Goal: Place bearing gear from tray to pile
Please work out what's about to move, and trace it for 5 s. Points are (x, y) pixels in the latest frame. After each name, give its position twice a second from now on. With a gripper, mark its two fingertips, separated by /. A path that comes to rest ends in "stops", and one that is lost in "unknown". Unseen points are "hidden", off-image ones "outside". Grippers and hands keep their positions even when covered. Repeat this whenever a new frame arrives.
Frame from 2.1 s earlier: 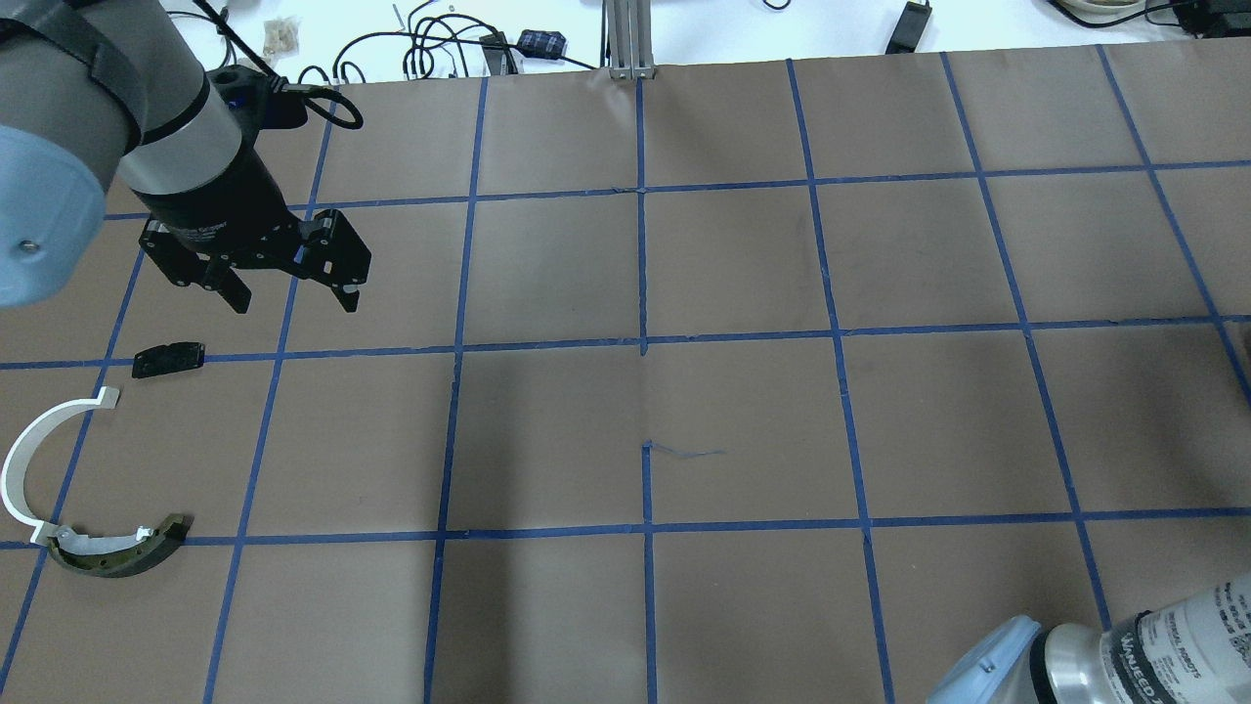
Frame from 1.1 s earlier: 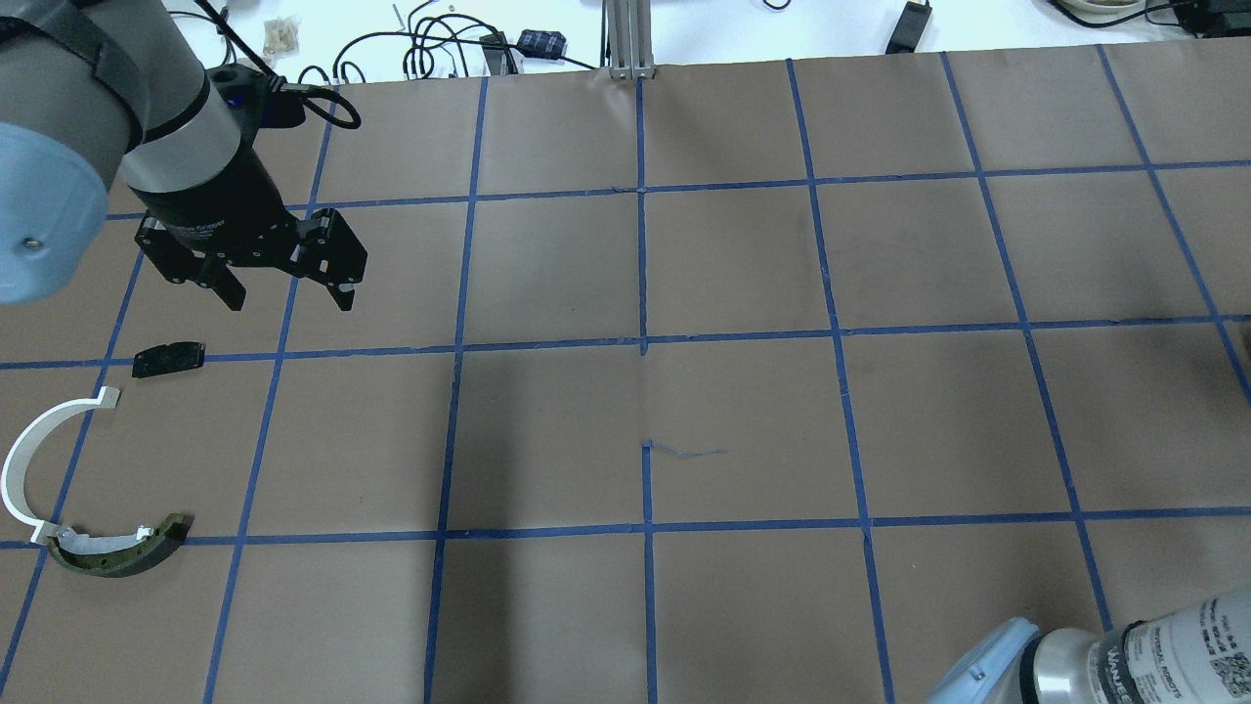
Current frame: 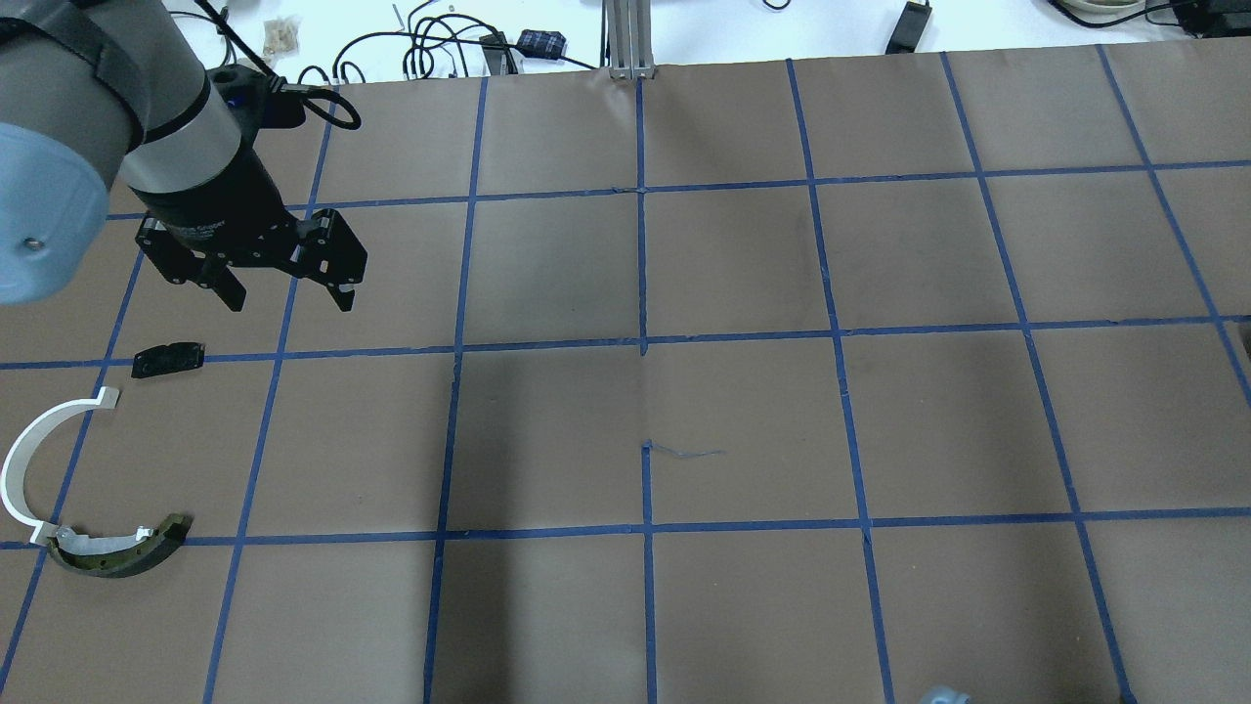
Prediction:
small black bearing gear: hidden (1062, 183) (845, 217) (666, 260) (627, 304) (627, 322) (647, 359) stops
robot's left gripper: (246, 303)/(346, 303) (246, 301)/(345, 301) (244, 302)/(344, 302) (243, 303)/(343, 303) (243, 304)/(342, 304) (241, 303)/(341, 304) (238, 303)/(338, 304) (234, 301)/(333, 302) (305, 257)/(394, 254) (462, 258)/(537, 257) (557, 296)/(627, 299)
robot's right gripper: outside (1062, 175)/(1077, 168) (827, 219)/(841, 215) (667, 264)/(680, 263) (623, 314)/(635, 313) (620, 324)/(634, 323) (611, 301)/(652, 300) (671, 224)/(749, 218) (892, 180)/(980, 149) (1153, 181)/(1246, 137) outside

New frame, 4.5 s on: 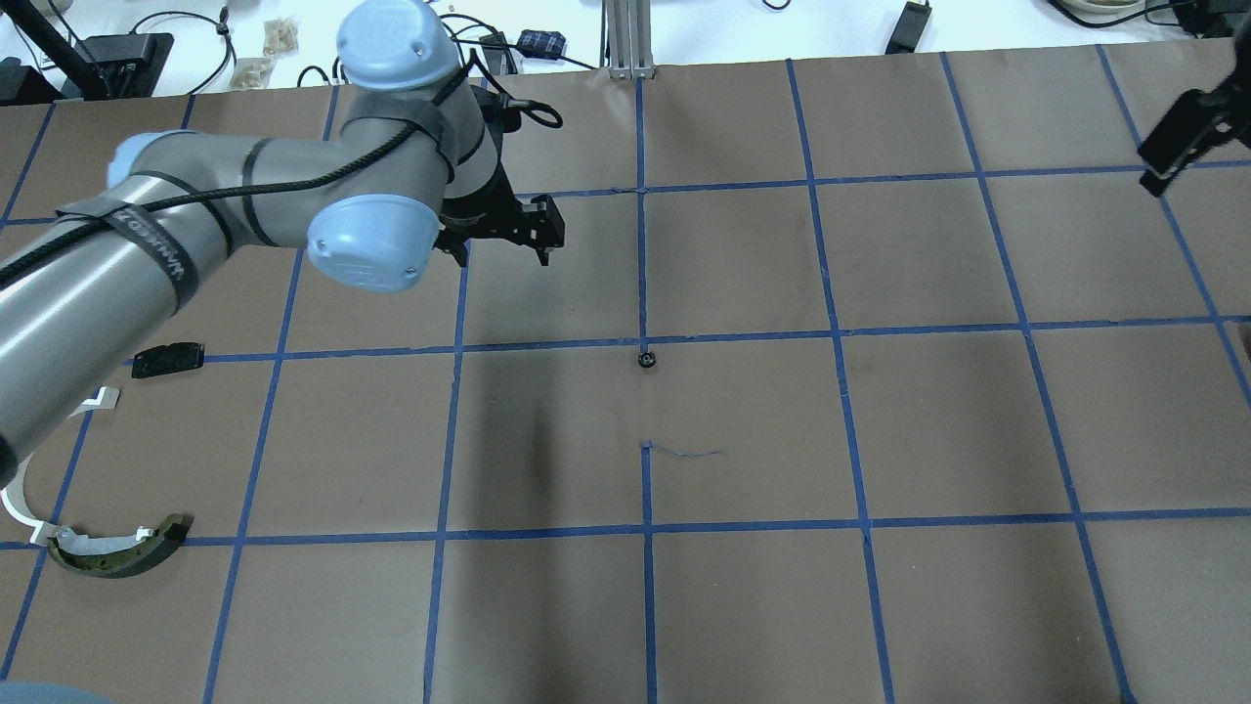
small black bearing gear: (647, 360) (647, 360) (647, 360) (647, 360) (647, 360) (621, 350) (547, 323) (472, 296) (310, 294) (159, 359) (120, 417)
robot's left gripper: (466, 259)/(540, 258) (559, 297)/(629, 300) (595, 325)/(662, 330) (606, 342)/(672, 347) (611, 350)/(675, 356) (633, 354)/(655, 356) (627, 340)/(644, 343) (500, 294)/(518, 294) (304, 292)/(321, 291) (140, 373)/(157, 371) (114, 417)/(129, 414)
robot's right gripper: (1160, 182)/outside outside outside outside outside outside outside stops

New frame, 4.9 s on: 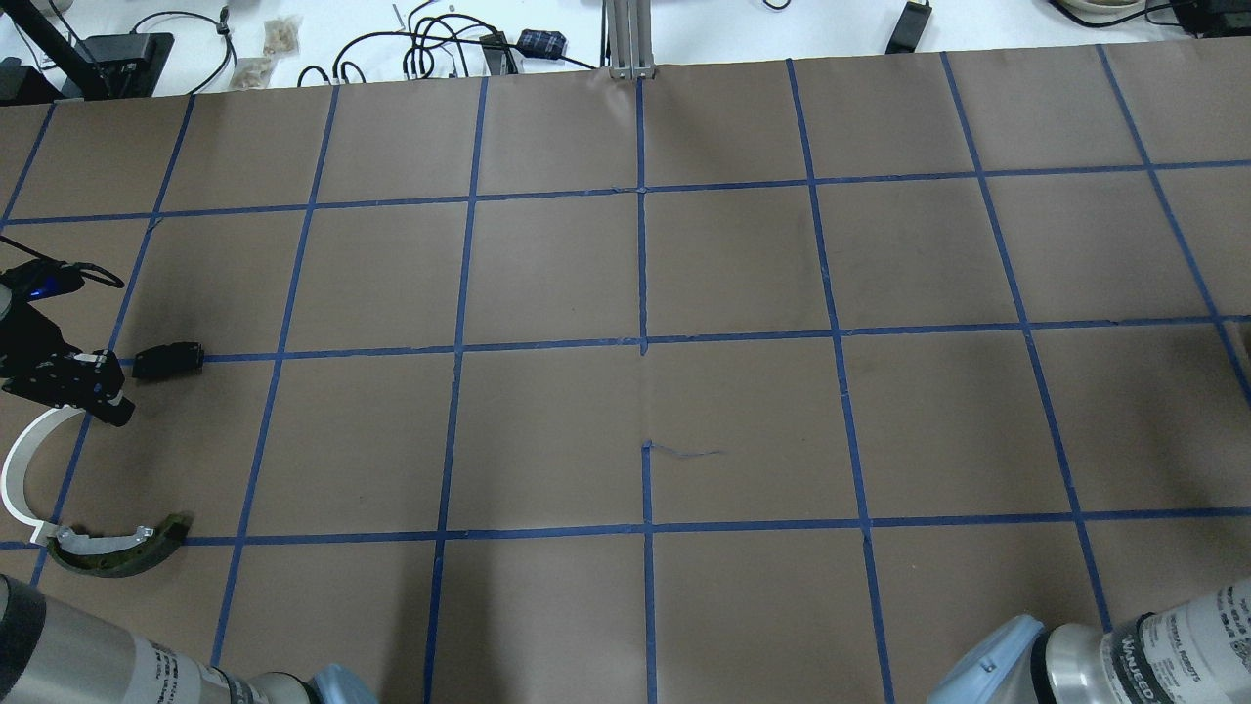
small black bearing gear: hidden hidden hidden hidden hidden (1154, 224) (934, 236) (805, 257) (686, 279) (682, 329) (680, 372)
robot's left gripper: (112, 414)/(127, 411) (116, 425)/(131, 422) (100, 428)/(141, 420) (93, 398)/(154, 390) (130, 338)/(196, 334) (134, 312)/(200, 306) (116, 277)/(188, 273) (148, 257)/(224, 259) (190, 256)/(266, 259) (205, 260)/(281, 263) (256, 283)/(333, 287)
robot's right gripper: outside outside outside outside outside (1158, 215)/(1186, 210) (927, 231)/(954, 231) (741, 263)/(765, 266) (647, 283)/(669, 285) (635, 288)/(657, 289) (618, 283)/(678, 288)

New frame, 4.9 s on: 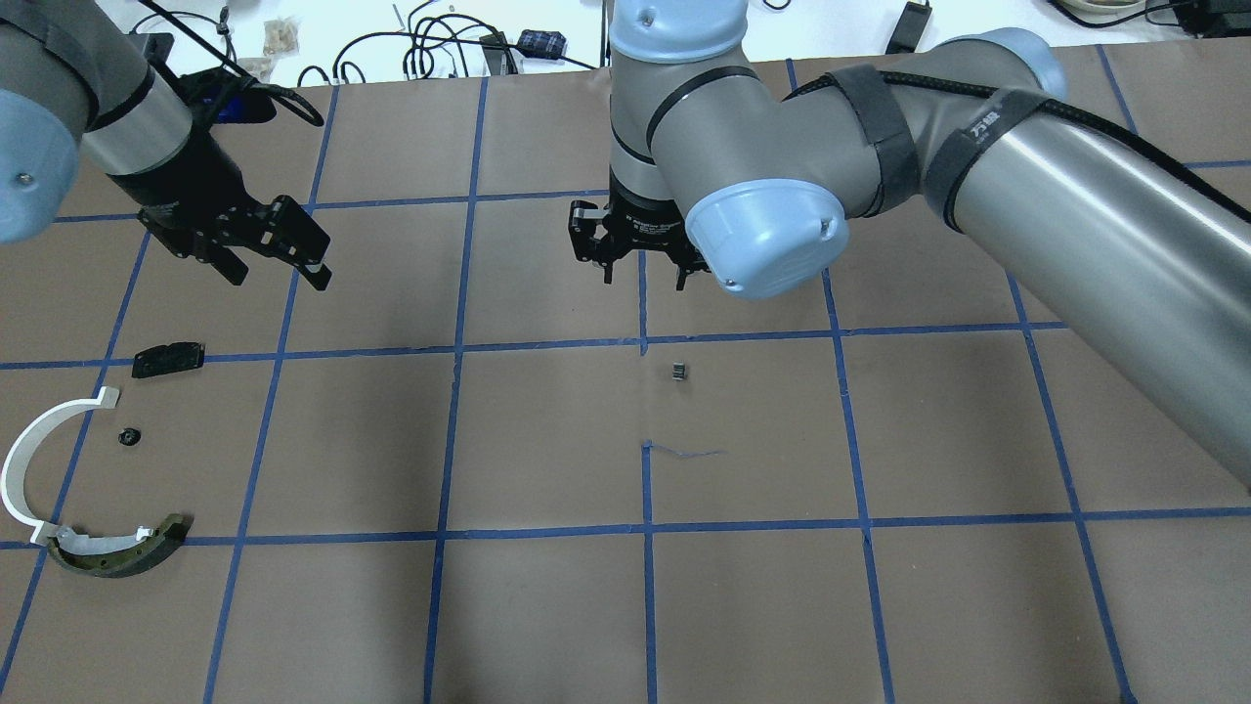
small black bearing gear: (678, 372) (688, 372) (698, 372) (698, 372) (698, 372) (698, 372) (698, 372) (698, 372) (698, 372) (695, 366) (573, 312)
robot's left gripper: (244, 277)/(320, 281) (293, 298)/(369, 302) (320, 297)/(395, 304) (414, 297)/(486, 309) (526, 328)/(598, 339) (614, 355)/(685, 364) (656, 363)/(724, 371) (670, 370)/(732, 378) (689, 377)/(715, 380) (682, 361)/(701, 364) (570, 311)/(589, 311)
robot's right gripper: (623, 285)/(672, 289) (612, 277)/(688, 283) (698, 216)/(787, 216) (797, 153)/(899, 147) (853, 151)/(957, 137) (879, 201)/(983, 187) (891, 217)/(995, 206) (885, 203)/(990, 199) stops

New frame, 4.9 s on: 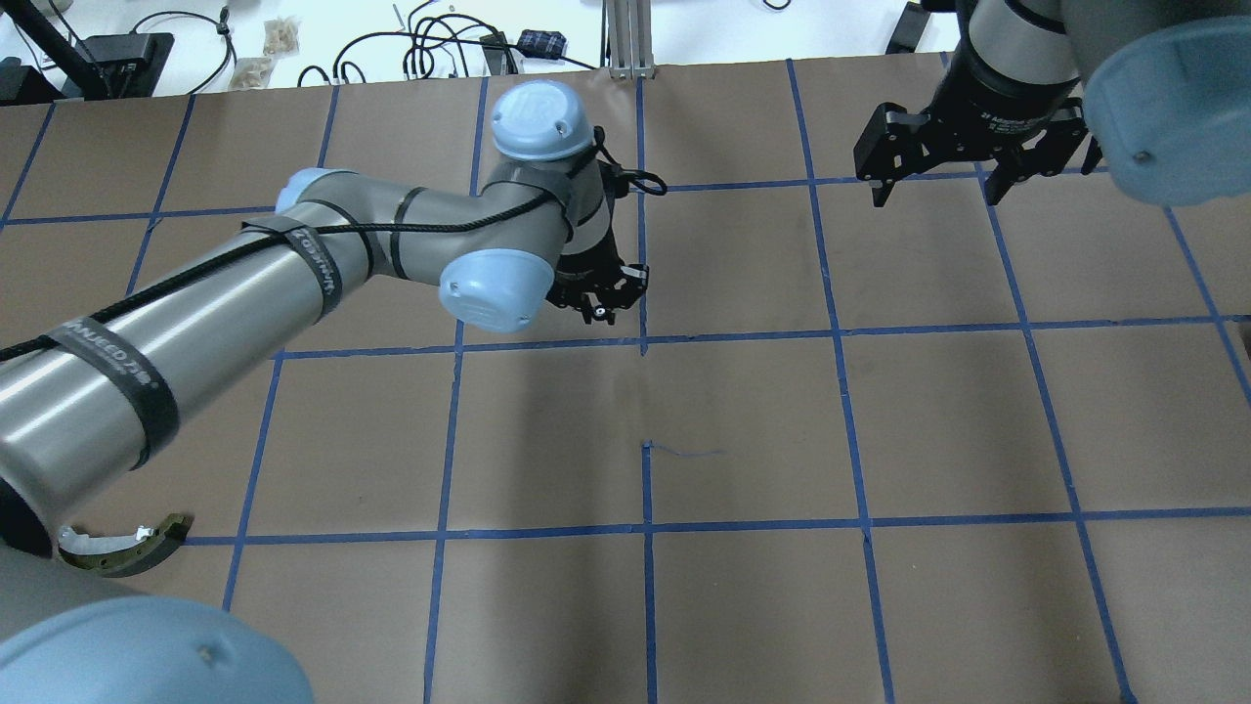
small black bearing gear: (598, 315) (433, 300) (275, 290) (195, 349) (130, 400) (136, 415) (137, 421) (146, 431) stops
robot's left gripper: (594, 319)/(612, 319) (423, 278)/(441, 278) (267, 291)/(285, 293) (166, 346)/(184, 348) (121, 404)/(138, 404) (130, 419)/(146, 419) (126, 425)/(142, 424) (118, 426)/(147, 425) (100, 418)/(151, 416) (96, 338)/(164, 339) (145, 235)/(233, 235)

